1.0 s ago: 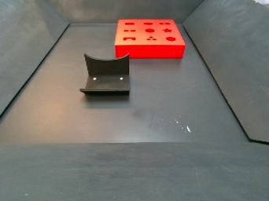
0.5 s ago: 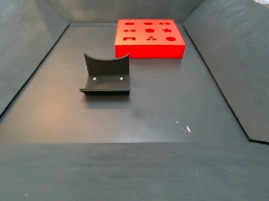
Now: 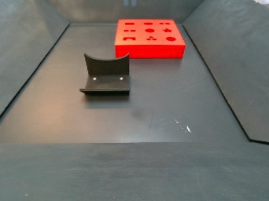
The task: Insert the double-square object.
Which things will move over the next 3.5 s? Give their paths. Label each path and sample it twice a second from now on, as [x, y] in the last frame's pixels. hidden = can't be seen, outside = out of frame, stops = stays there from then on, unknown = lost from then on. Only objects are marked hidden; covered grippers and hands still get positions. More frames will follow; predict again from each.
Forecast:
blue-grey double-square peg: [130, 2] [125, 4] [122, 7] [122, 9] [123, 11] [124, 12] [126, 13] [127, 14]

